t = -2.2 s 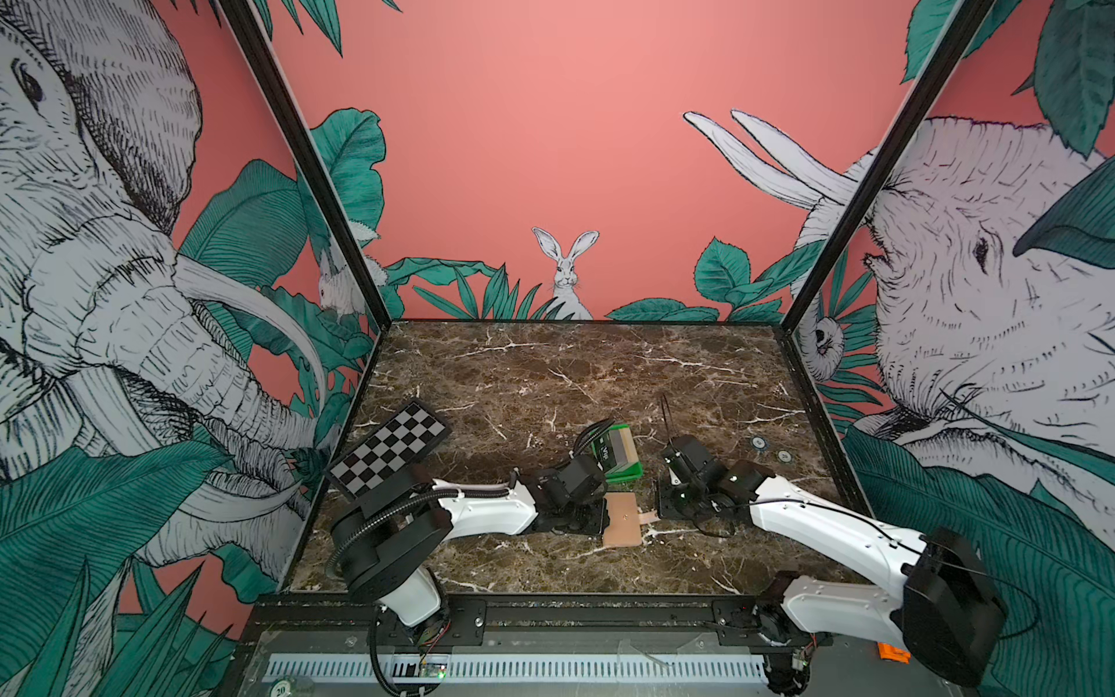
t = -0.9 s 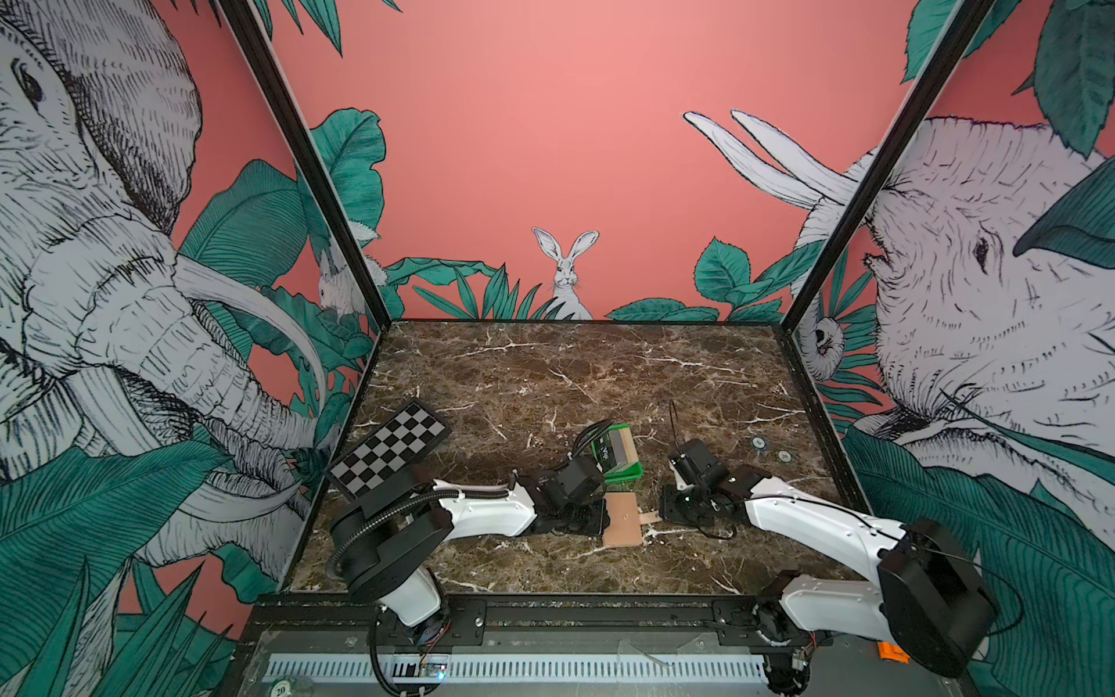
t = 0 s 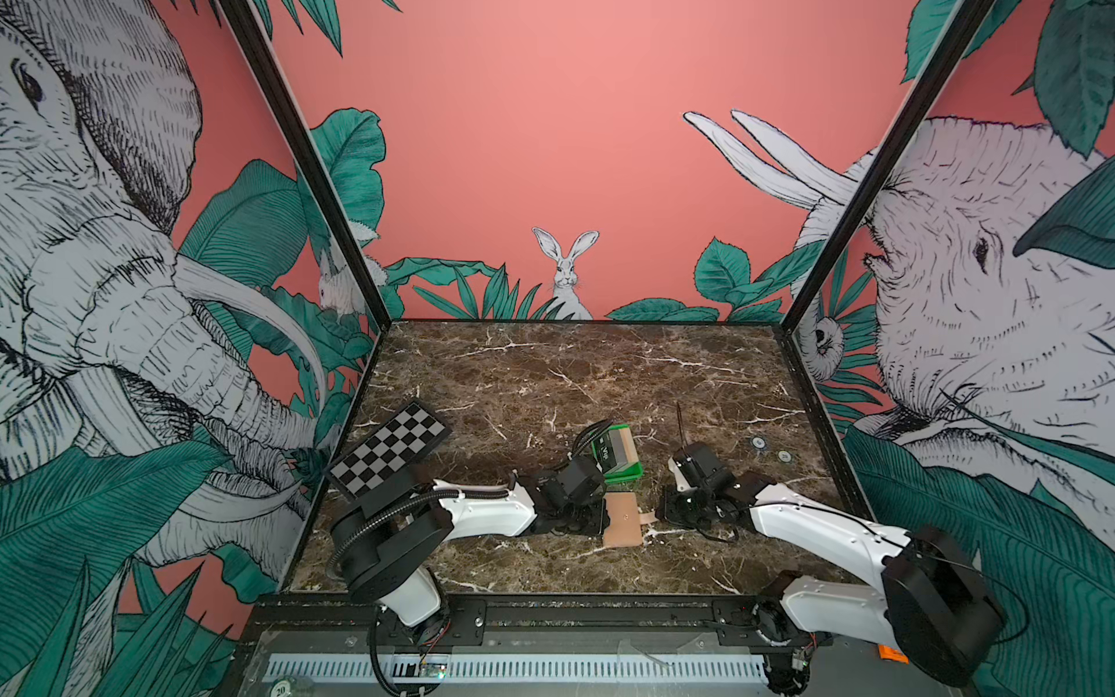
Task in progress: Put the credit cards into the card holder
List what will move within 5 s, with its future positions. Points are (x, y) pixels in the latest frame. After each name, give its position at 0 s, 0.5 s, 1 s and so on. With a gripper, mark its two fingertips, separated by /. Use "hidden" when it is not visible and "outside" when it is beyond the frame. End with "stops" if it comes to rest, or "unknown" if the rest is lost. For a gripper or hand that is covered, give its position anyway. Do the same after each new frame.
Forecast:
robot's right gripper: (651, 514)/(653, 515) (649, 514)/(649, 514) (640, 512)/(640, 512) (626, 513)/(626, 513) (620, 515)/(620, 515) stops

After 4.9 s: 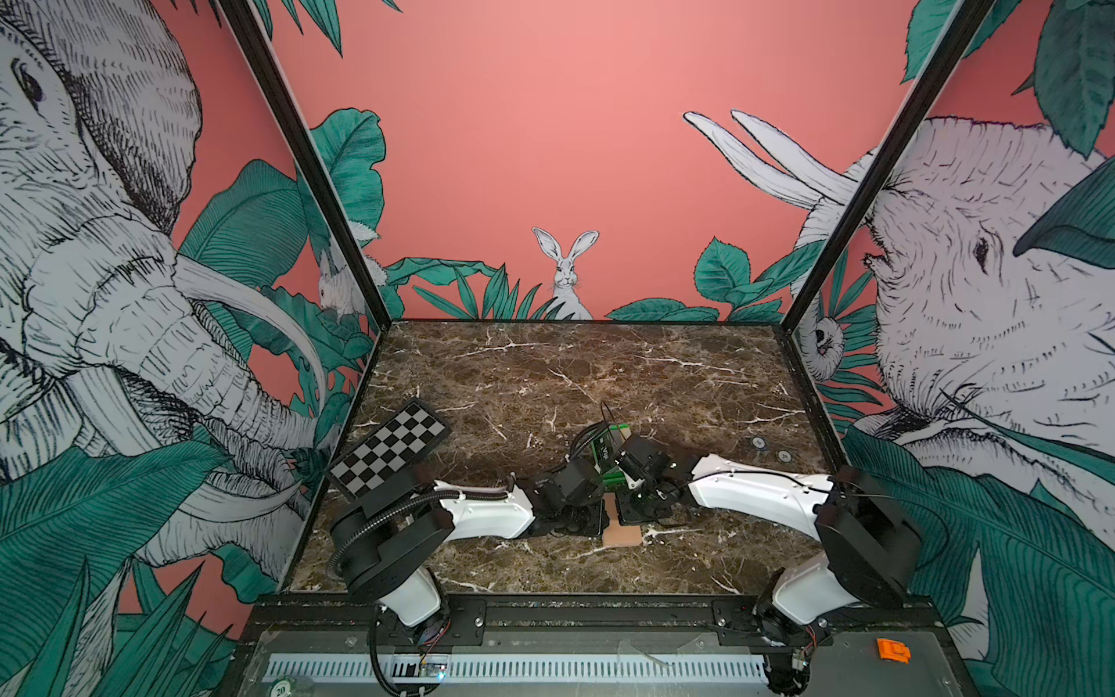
robot's left gripper: (601, 523)/(609, 523) (601, 523)/(609, 523) (601, 523)/(608, 523) (601, 523)/(608, 523) (600, 523)/(607, 523) (596, 519)/(604, 519) (556, 473)/(586, 472) (494, 447)/(530, 437) (433, 438)/(474, 427) (422, 425)/(464, 423) (425, 412)/(466, 412)
robot's right gripper: (616, 519)/(616, 519) (613, 520)/(613, 520) (611, 520)/(612, 520) (612, 517)/(618, 517) (621, 505)/(633, 505) (627, 506)/(649, 504) (630, 504)/(664, 496) (640, 487)/(678, 478) (670, 458)/(712, 459) (704, 443)/(749, 449) (721, 439)/(765, 446)

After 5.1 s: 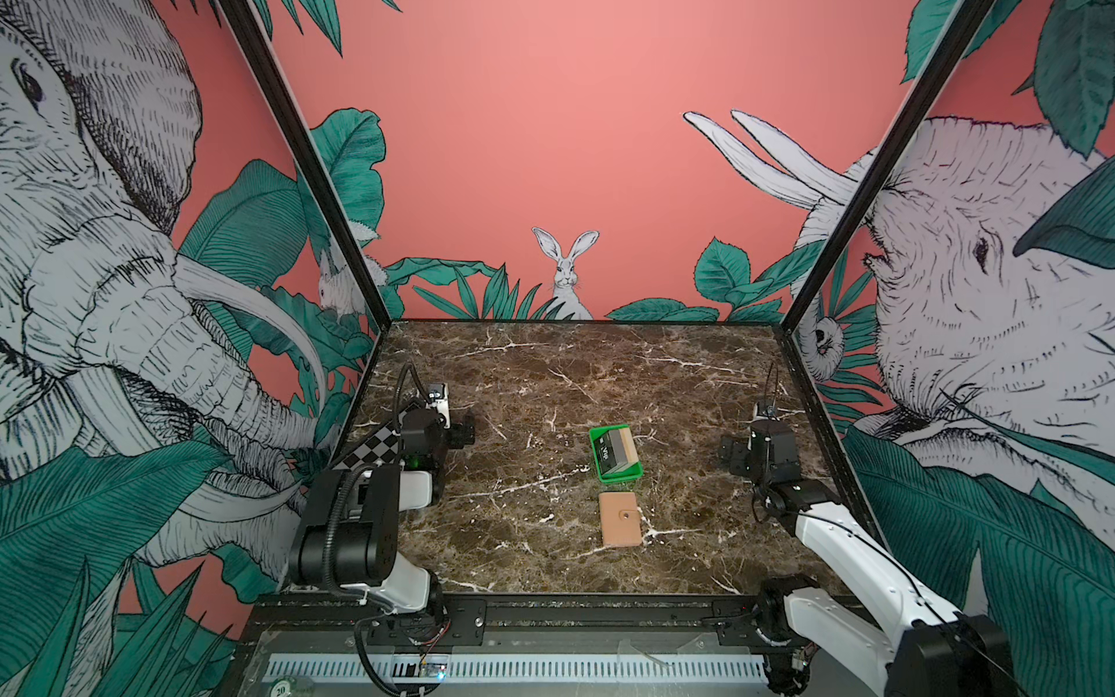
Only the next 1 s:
robot's right gripper: (726, 438)/(770, 446) (725, 429)/(766, 436) (721, 421)/(760, 425)

